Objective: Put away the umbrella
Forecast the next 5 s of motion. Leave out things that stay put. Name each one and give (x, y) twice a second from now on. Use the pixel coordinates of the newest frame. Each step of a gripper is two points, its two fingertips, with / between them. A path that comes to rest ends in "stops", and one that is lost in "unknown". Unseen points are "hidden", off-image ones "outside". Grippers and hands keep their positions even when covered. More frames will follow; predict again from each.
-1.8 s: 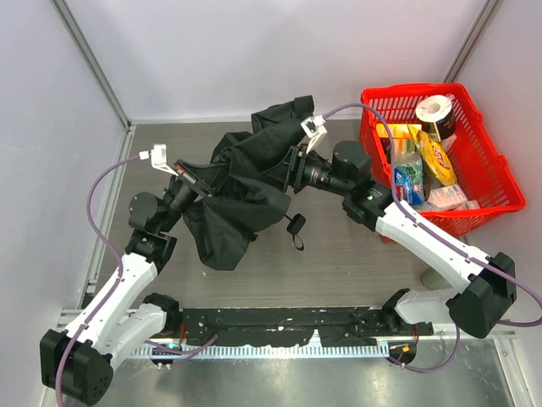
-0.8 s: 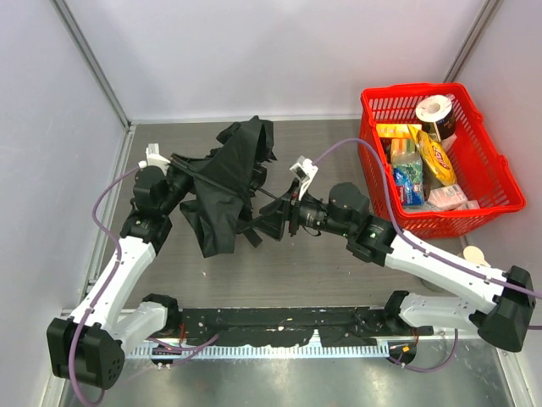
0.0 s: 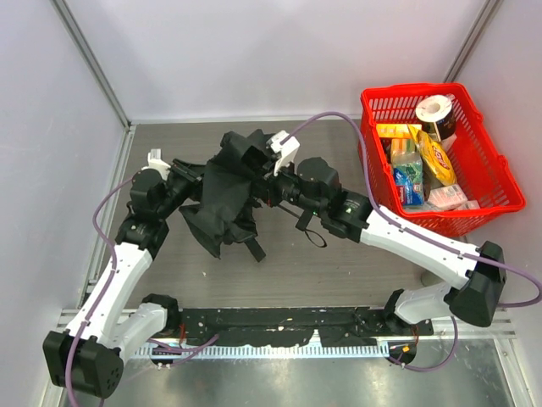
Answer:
black folding umbrella: (230, 190) (226, 186) (222, 182) (229, 181) (238, 184) (238, 184) (250, 185) (259, 188) (263, 190) (256, 190) (247, 193)
robot's left gripper: (223, 168)/(223, 165) (218, 162)/(219, 159) (211, 162)/(211, 159) (210, 162)/(210, 159) (232, 167)/(232, 165) (233, 162)/(233, 161) (244, 168)/(245, 168) (254, 169)/(255, 169) (263, 171)/(264, 172) (252, 165)/(254, 164) (245, 170)/(247, 169)
robot's right gripper: (250, 181)/(252, 180) (256, 222)/(271, 206) (220, 248)/(231, 235) (226, 229)/(226, 229) (264, 209)/(265, 207) (284, 230)/(299, 214) (298, 198)/(316, 184) (283, 213)/(296, 193) (267, 224)/(282, 202) (257, 212)/(278, 194) (247, 220)/(268, 201)

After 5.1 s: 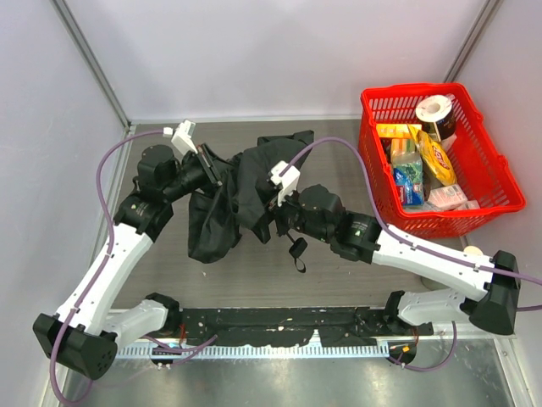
black folding umbrella: (244, 193) (245, 195) (240, 195) (236, 198) (235, 198) (235, 197) (237, 200) (241, 198) (251, 195) (269, 200) (288, 192)
robot's left gripper: (244, 171)/(246, 170) (244, 172)/(246, 171) (240, 173)/(242, 171) (234, 175)/(237, 173) (233, 176)/(235, 174) (234, 175)/(236, 173) (236, 179)/(238, 177) (237, 178)/(239, 176) (248, 174)/(249, 173) (250, 179)/(256, 180) (216, 167)/(235, 177)
robot's right gripper: (246, 223)/(266, 203) (246, 224)/(267, 204) (241, 221)/(264, 202) (236, 225)/(257, 204) (235, 222)/(258, 201) (240, 219)/(263, 198) (238, 227)/(259, 204) (250, 214)/(261, 202) (252, 214)/(258, 205) (261, 223)/(266, 213) (281, 208)/(288, 202)

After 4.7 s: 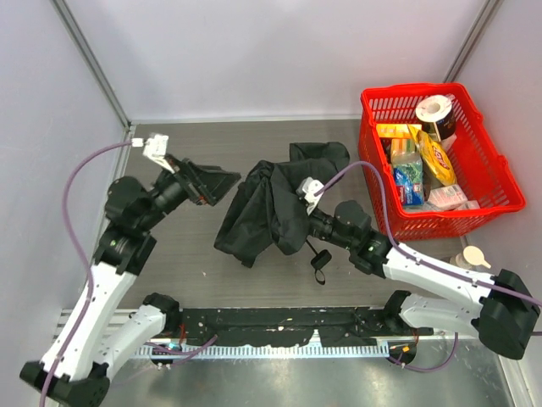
black folding umbrella: (278, 202) (298, 183) (300, 178) (286, 188) (291, 180) (303, 169) (302, 169) (296, 171) (286, 174) (284, 173) (289, 158)
robot's left gripper: (222, 168)/(239, 173) (246, 181)/(262, 190) (256, 204)/(256, 204) (247, 208)/(247, 208) (216, 202)/(241, 210) (251, 192)/(265, 175) (260, 185)/(273, 165) (262, 181)/(280, 160) (262, 176)/(279, 159) (260, 176)/(276, 162) (222, 189)/(242, 184)
robot's right gripper: (270, 221)/(275, 212) (285, 203)/(293, 197) (289, 199)/(294, 193) (279, 215)/(278, 210) (281, 198)/(283, 192) (286, 189)/(292, 184) (283, 191)/(288, 185) (276, 197)/(281, 191) (270, 202)/(274, 195) (264, 206)/(269, 199) (275, 185)/(281, 178)

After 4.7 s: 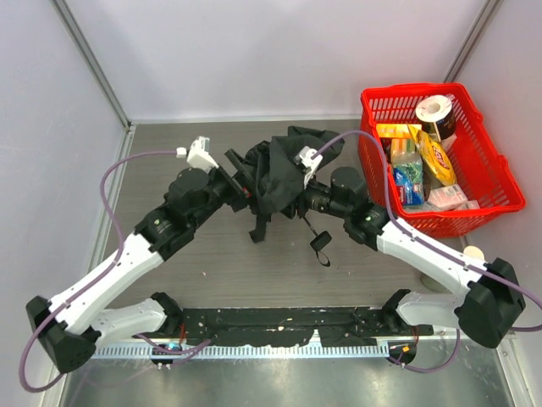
black folding umbrella: (286, 173) (292, 144) (299, 121) (298, 127) (292, 139) (287, 149) (285, 148) (295, 145) (304, 115) (328, 47) (280, 137)
robot's left gripper: (251, 181)/(271, 169) (204, 192)/(226, 189) (230, 186)/(249, 184) (248, 171)/(259, 164) (256, 182)/(266, 176) (242, 183)/(242, 183) (243, 193)/(243, 193) (224, 195)/(237, 193) (211, 192)/(227, 190) (214, 194)/(230, 191) (197, 207)/(214, 203)
robot's right gripper: (268, 201)/(274, 194) (280, 166)/(287, 159) (293, 146)/(300, 137) (289, 157)/(295, 148) (285, 169)/(291, 160) (285, 175)/(289, 167) (279, 172)/(282, 167) (283, 174)/(287, 168) (292, 142)/(298, 135) (315, 73)/(321, 65) (279, 159)/(280, 153)

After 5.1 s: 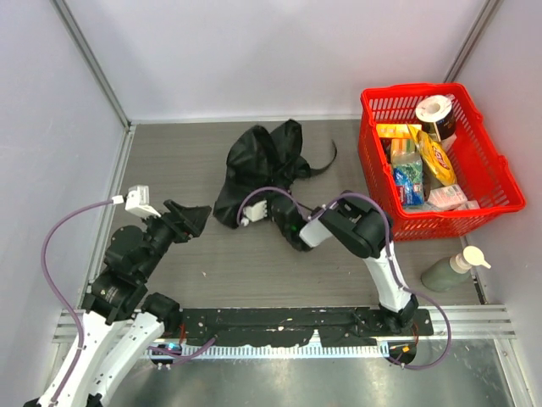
black folding umbrella: (263, 172) (261, 188) (253, 194) (250, 200) (249, 201) (251, 201) (257, 203) (261, 203) (261, 202) (259, 205) (257, 206)
robot's left gripper: (193, 209)/(209, 205) (176, 221)/(193, 210) (206, 253)/(217, 237) (227, 249)/(234, 226) (229, 236)/(235, 215) (234, 229)/(242, 206) (239, 222)/(244, 214) (243, 220)/(247, 213) (242, 222)/(246, 215) (241, 226)/(244, 219) (238, 229)/(241, 221)
robot's right gripper: (279, 187)/(279, 181) (272, 220)/(274, 212) (259, 234)/(261, 226) (254, 240)/(256, 233) (253, 240)/(255, 233) (253, 240)/(255, 233) (253, 239)/(255, 232) (260, 248)/(267, 233) (254, 241)/(266, 222) (247, 242)/(255, 221) (248, 228)/(249, 225)

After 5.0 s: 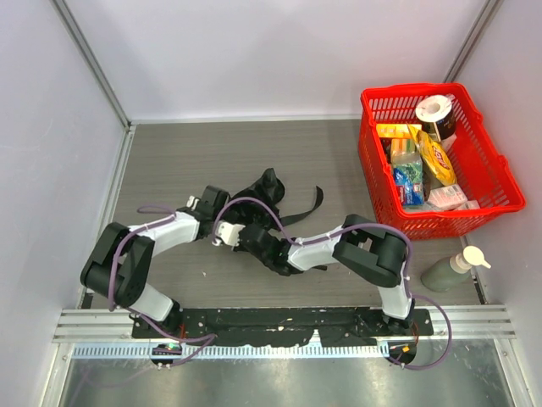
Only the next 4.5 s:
black folding umbrella: (257, 206) (252, 210) (248, 213) (244, 217) (244, 217) (245, 216) (247, 214) (249, 211) stops
robot's left gripper: (237, 229)/(241, 221) (218, 246)/(230, 222) (212, 242)/(223, 222) (222, 243)/(230, 220) (228, 241)/(233, 217) (229, 234)/(231, 226) stops
robot's right gripper: (247, 228)/(249, 225) (243, 235)/(246, 229) (242, 239)/(245, 235) (238, 242)/(240, 240) (238, 241)/(240, 240) (239, 239)/(241, 238) (237, 237)/(244, 233) (255, 245)/(269, 230) (243, 241)/(252, 219) (235, 237)/(245, 216)

